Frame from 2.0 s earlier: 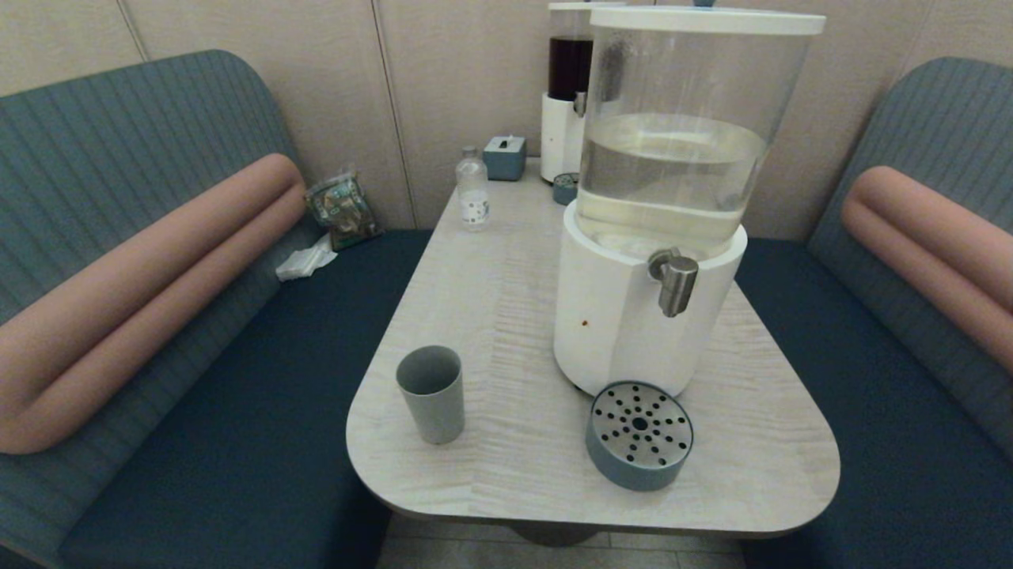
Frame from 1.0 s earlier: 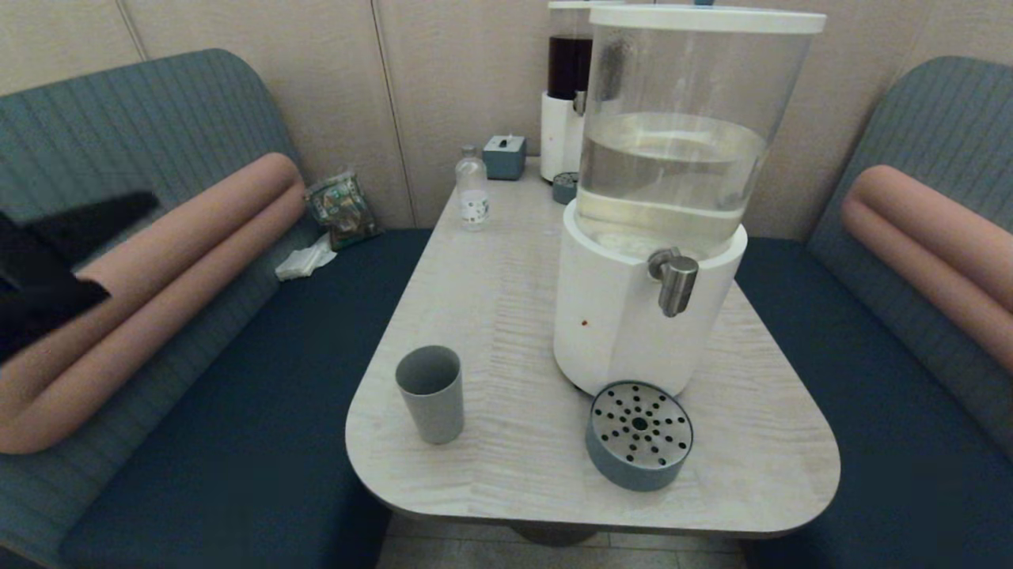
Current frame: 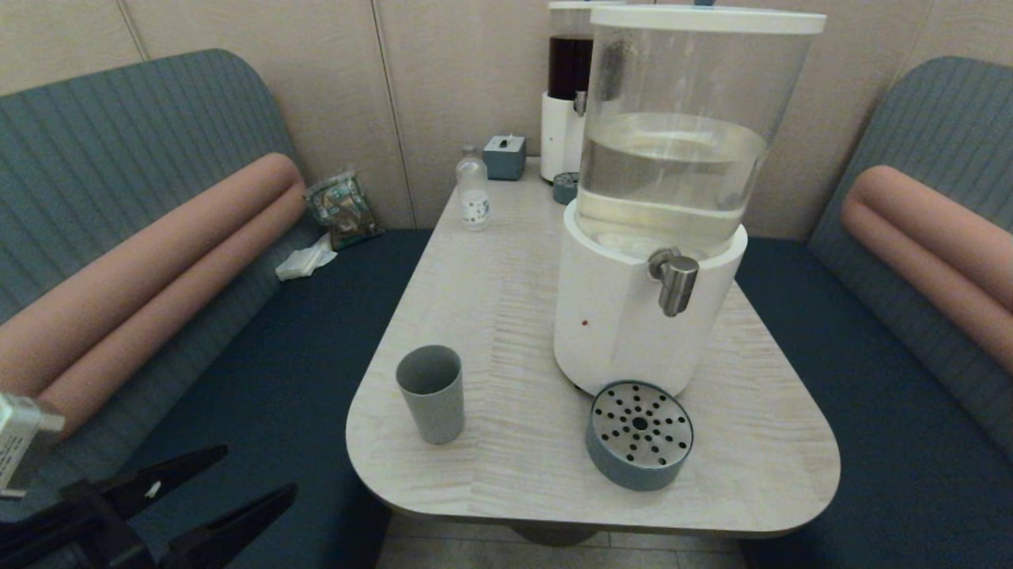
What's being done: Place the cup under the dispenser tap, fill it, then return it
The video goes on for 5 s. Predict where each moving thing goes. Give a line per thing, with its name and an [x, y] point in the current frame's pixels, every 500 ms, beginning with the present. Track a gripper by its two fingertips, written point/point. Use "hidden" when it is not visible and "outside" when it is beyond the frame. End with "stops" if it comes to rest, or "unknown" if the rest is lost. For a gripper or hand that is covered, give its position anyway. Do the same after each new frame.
gray cup: [432, 394] [432, 394] [432, 394] [432, 394] [436, 390] [438, 388] [438, 377] [477, 364] [542, 351] [606, 342] [637, 372]
robot's left gripper: [226, 449]/[290, 487] [292, 352]/[349, 393] [335, 345]/[373, 392] [354, 377]/[374, 426] [384, 359]/[404, 402] [425, 361]/[447, 405] [442, 357]/[459, 385] [453, 354]/[469, 380] [533, 316]/[558, 345] [605, 322]/[634, 354] [629, 354]/[659, 386]

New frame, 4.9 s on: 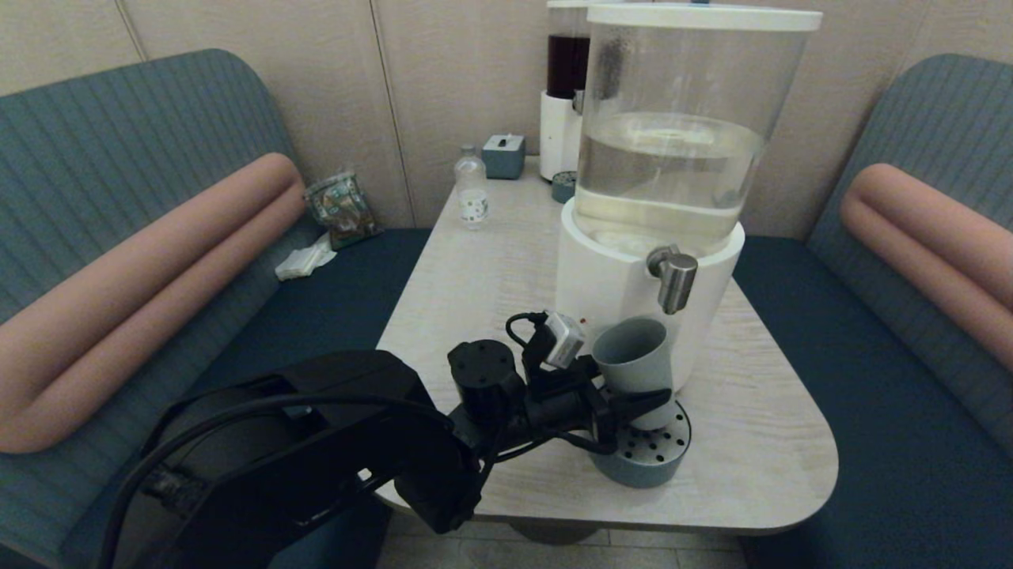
gray cup: [638, 371] [632, 374] [627, 374] [624, 373] [629, 377] [661, 384] [671, 382] [665, 382] stops
robot's left gripper: [630, 351]/[659, 383] [623, 369]/[654, 403] [618, 365]/[659, 409] [617, 351]/[664, 399] [629, 343]/[680, 396] [645, 344]/[700, 402] [651, 346]/[707, 407] [644, 355]/[700, 415] [631, 367]/[687, 428] [608, 368]/[664, 429] [521, 334]/[554, 365]

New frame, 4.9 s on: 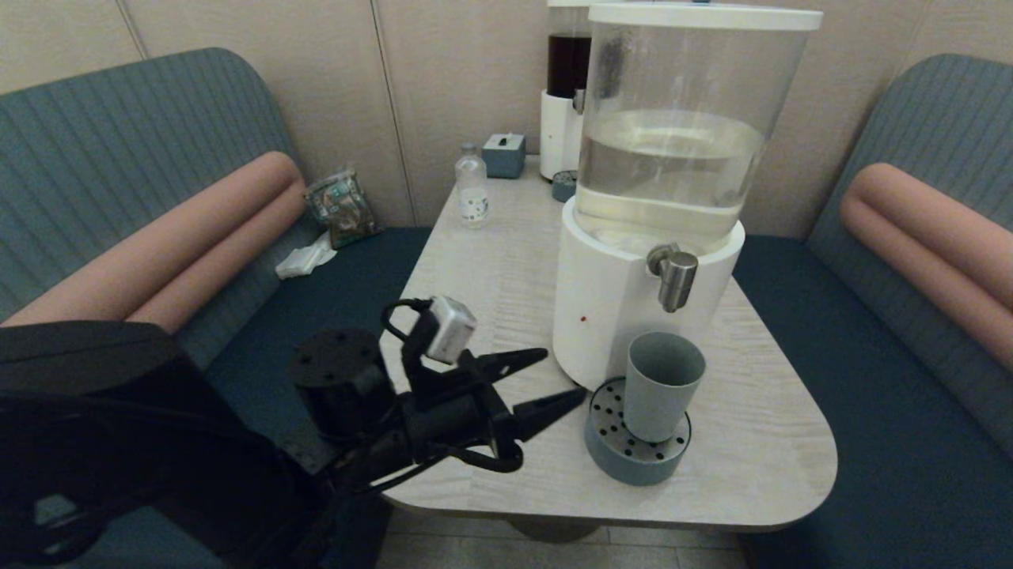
robot's left gripper: [545, 351]/[582, 389] [253, 192]/[254, 192] outside outside outside outside outside stops
robot's right gripper: outside outside outside outside outside outside outside outside [913, 166]/[915, 166] [780, 228]/[782, 228] [723, 236]/[725, 235]

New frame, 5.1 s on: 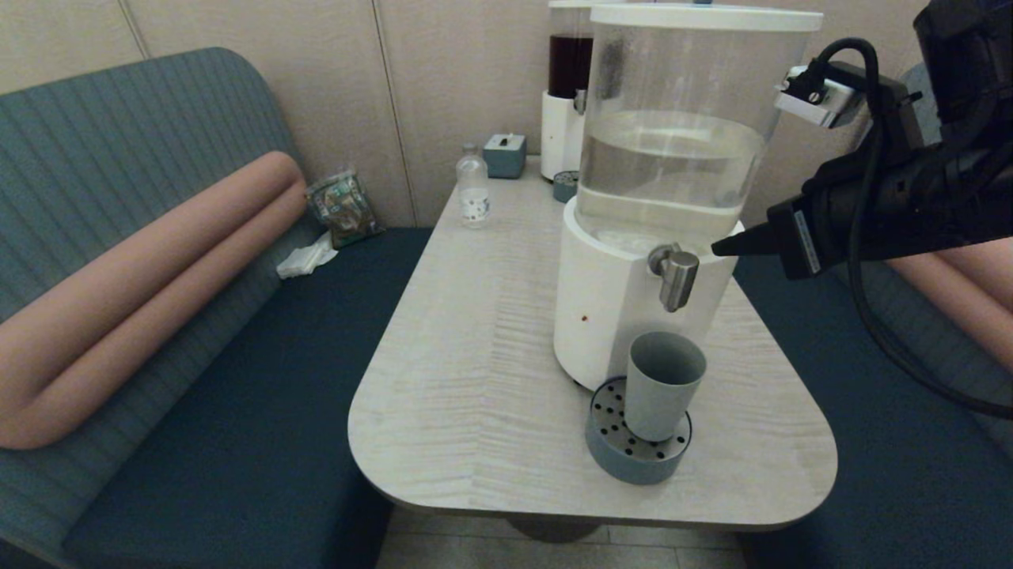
robot's right gripper: [718, 239]/[719, 238] [688, 244]/[690, 244] [671, 238]/[673, 237] [656, 231]/[657, 230] [664, 228]/[665, 228] [679, 219]/[680, 218] [667, 235]/[668, 234] [658, 241]/[659, 240] [652, 244]/[653, 243] [649, 254]/[650, 253] [644, 255]/[646, 254]

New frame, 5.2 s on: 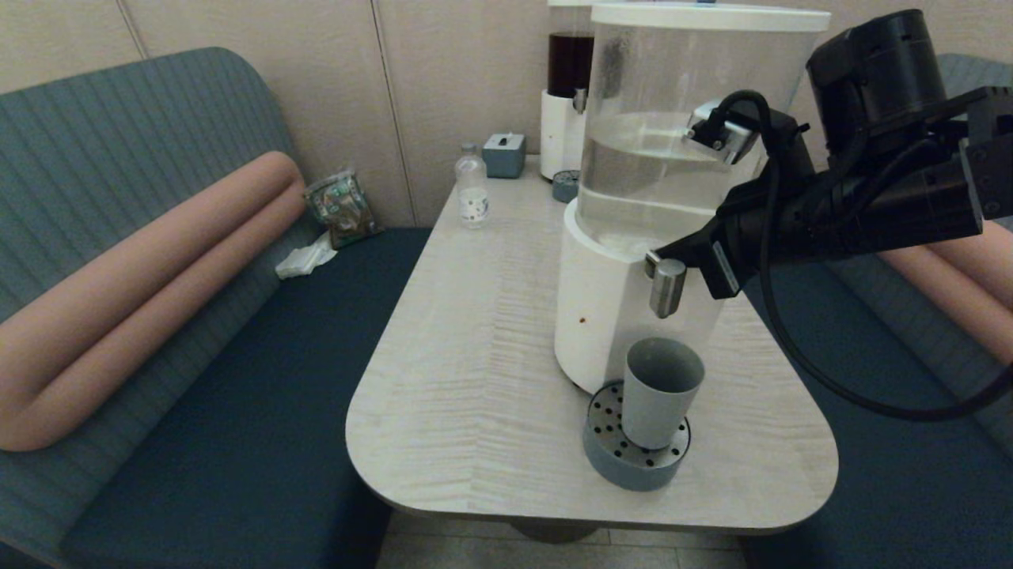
robot's right gripper: [642, 258]/[644, 257] [636, 247]/[637, 246] [636, 242]/[637, 240] [681, 221]/[682, 220] [741, 206]/[742, 205] [832, 198]/[833, 197] outside outside [1004, 234]/[1006, 233] [766, 186]/[768, 184] [679, 217]/[681, 216]

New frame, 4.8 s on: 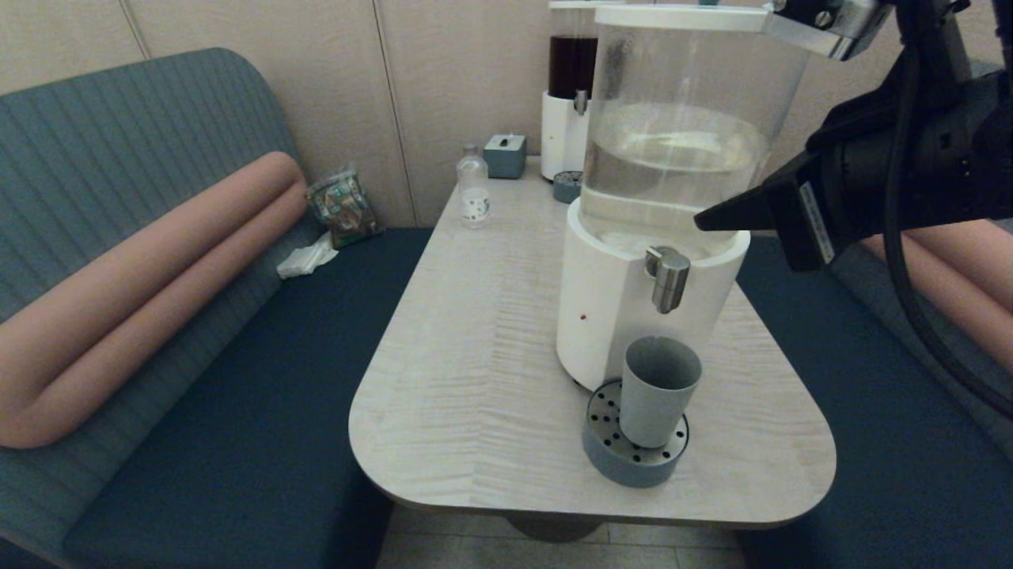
robot's right gripper: [703, 210]/[705, 209] [648, 228]/[649, 227] [628, 235]/[629, 234] [635, 231]/[636, 230] [637, 237]/[638, 236] [643, 247]/[645, 246] [649, 247]/[650, 246] [661, 244]/[662, 243] [660, 235]/[662, 234] [850, 77]/[852, 76] outside

